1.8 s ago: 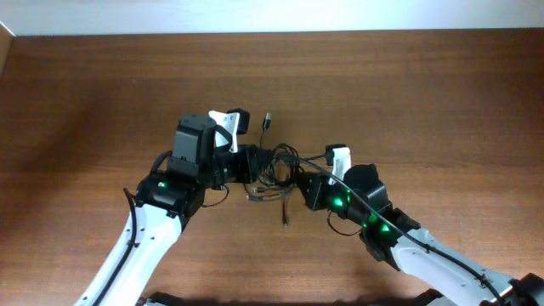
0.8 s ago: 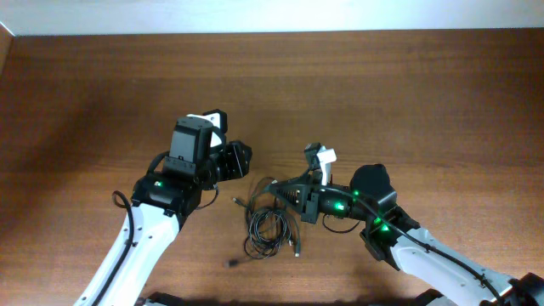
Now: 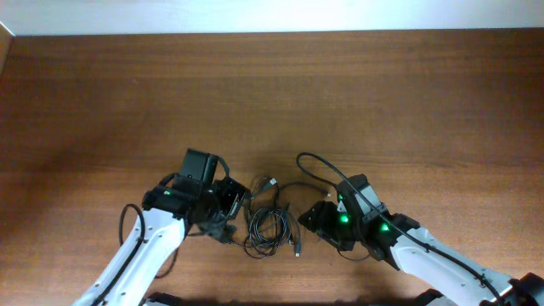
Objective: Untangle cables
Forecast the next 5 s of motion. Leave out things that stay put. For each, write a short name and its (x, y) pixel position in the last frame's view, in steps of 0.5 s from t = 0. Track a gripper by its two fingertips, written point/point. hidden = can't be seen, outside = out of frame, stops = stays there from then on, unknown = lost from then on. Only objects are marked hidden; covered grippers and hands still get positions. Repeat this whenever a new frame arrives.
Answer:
tangled black cable bundle: (269, 223) (269, 224) (269, 224) (269, 201) (269, 179) (269, 157) (275, 158) (287, 158) (291, 157) (300, 178) (297, 198)
robot's left gripper: (236, 227)/(250, 196) (263, 218)/(264, 188) (264, 219)/(264, 197) (253, 229)/(254, 216) (262, 205)/(262, 205) (268, 151)/(268, 151) (279, 154)/(279, 154) (293, 155)/(293, 155) (296, 157)/(296, 157) (280, 131)/(286, 126) (257, 150)/(273, 144)
robot's right gripper: (301, 220)/(319, 232) (305, 219)/(323, 231) (306, 218)/(326, 231) (307, 218)/(328, 232) (296, 213)/(315, 224) (286, 189)/(301, 216) (297, 170)/(298, 193) (297, 168)/(298, 187) (299, 174)/(299, 175) (314, 203)/(314, 204) (313, 200)/(313, 201)

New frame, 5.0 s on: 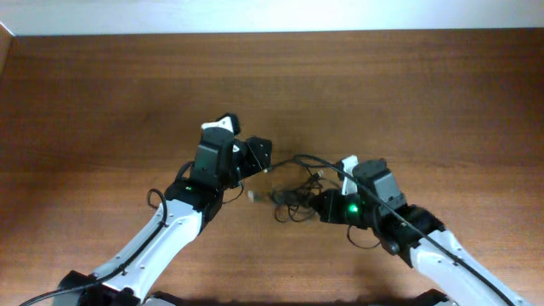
tangled black cable bundle: (297, 198) (312, 178) (313, 176) (314, 172) (308, 166) (294, 164) (290, 157) (283, 156) (284, 152) (271, 167) (266, 160)
robot's left gripper: (257, 150)/(273, 144) (236, 145)/(263, 142) (270, 203)/(277, 162) (302, 177)/(303, 176) (279, 138)/(279, 138) (242, 132)/(242, 132) (255, 134)/(255, 134) (263, 136)/(263, 136) (267, 141)/(267, 141) (251, 152)/(251, 152) (257, 128)/(257, 128)
robot's right gripper: (313, 200)/(313, 201) (325, 171)/(326, 171) (330, 170)/(330, 170) (328, 175)/(328, 175) (349, 198)/(349, 198) (338, 190)/(353, 193) (293, 174)/(310, 182) (261, 167)/(291, 162) (300, 149)/(300, 149) (313, 192)/(314, 192) (369, 190)/(369, 190)

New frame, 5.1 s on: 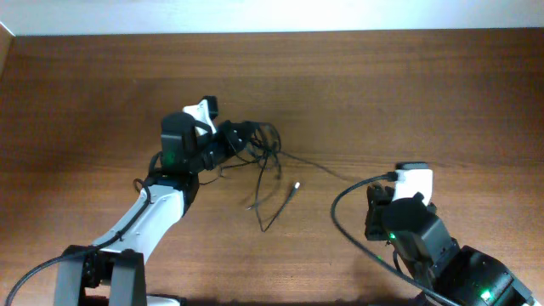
tangled black cable bundle: (266, 157) (279, 157) (279, 161) (277, 160) (284, 161) (285, 170) (283, 172) (282, 171) (282, 170) stops
robot's left gripper: (252, 127)/(252, 127) (271, 132)/(271, 132) (274, 140)/(274, 140) (267, 143)/(267, 143) (269, 132)/(269, 132) (275, 148)/(275, 148) (276, 153)/(276, 153) (275, 146)/(275, 146) (275, 148)/(275, 148) (275, 146)/(275, 146) (274, 144)/(274, 144)
robot's right gripper: (370, 189)/(387, 189) (292, 174)/(324, 173) (297, 168)/(297, 168) (334, 165)/(334, 165) (327, 184)/(362, 179) (290, 166)/(316, 166) (298, 166)/(298, 166) (286, 172)/(308, 178) (293, 161)/(299, 170) (301, 152)/(301, 152) (284, 169)/(295, 177)

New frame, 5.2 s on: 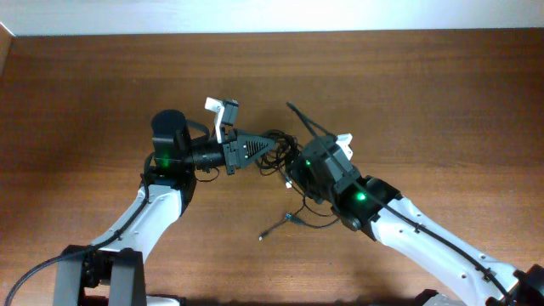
robot's right gripper: (289, 157)/(298, 167) (314, 162)/(314, 162) (306, 159)/(318, 171) (301, 143)/(309, 155) (297, 139)/(304, 152) (301, 151)/(308, 163) (296, 140)/(304, 154) (292, 168)/(292, 168) (326, 172)/(328, 174) (311, 152)/(324, 162) (284, 145)/(292, 156)

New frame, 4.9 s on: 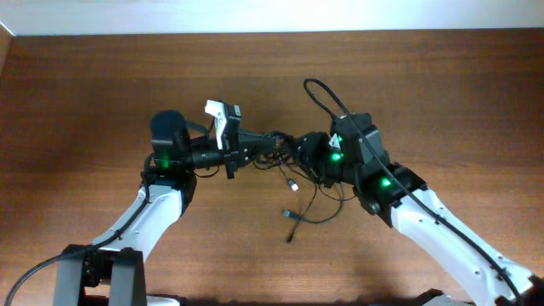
tangled black cable bundle: (289, 165) (290, 165) (293, 174) (287, 178) (286, 169) (284, 160) (283, 155) (286, 164) (287, 167) (284, 161) (282, 154)
robot's left gripper: (275, 143)/(275, 143) (276, 148)/(276, 148) (271, 160)/(271, 160) (251, 154)/(251, 154) (254, 160)/(254, 160) (256, 150)/(256, 150) (262, 137)/(262, 137) (280, 155)/(280, 155) (281, 152)/(281, 152) stops
robot's right gripper: (286, 145)/(294, 156) (290, 157)/(290, 157) (328, 159)/(333, 166) (341, 175)/(354, 187) (284, 174)/(302, 187) (290, 194)/(291, 194) (302, 198)/(314, 204) (291, 165)/(306, 171) (297, 172)/(298, 172) (294, 159)/(308, 164) (292, 149)/(309, 155)

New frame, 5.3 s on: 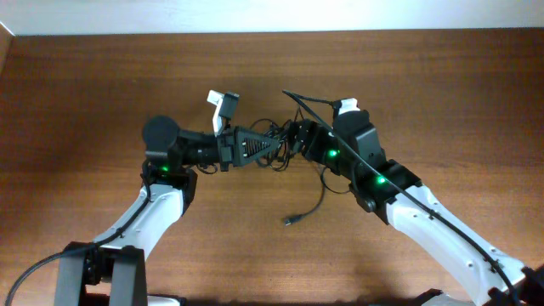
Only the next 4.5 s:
tangled black cable bundle: (281, 150) (288, 149) (287, 150) (286, 151) (288, 161) (291, 172) (295, 173) (299, 174) (302, 177) (303, 185)
robot's left gripper: (278, 145)/(278, 145) (273, 148)/(273, 148) (244, 134)/(244, 134) (268, 147)/(268, 147) (273, 159)/(273, 159) (280, 165)/(280, 165) (282, 167)/(282, 167) (279, 163)/(279, 163) (273, 156)/(273, 156) (277, 143)/(274, 172)
robot's right gripper: (291, 126)/(314, 136) (343, 121)/(368, 139) (386, 129)/(413, 149) (313, 164)/(331, 167) (313, 151)/(336, 151) (301, 169)/(324, 168) (370, 162)/(395, 172) (384, 162)/(408, 179) (381, 170)/(381, 170) (383, 174)/(384, 174)

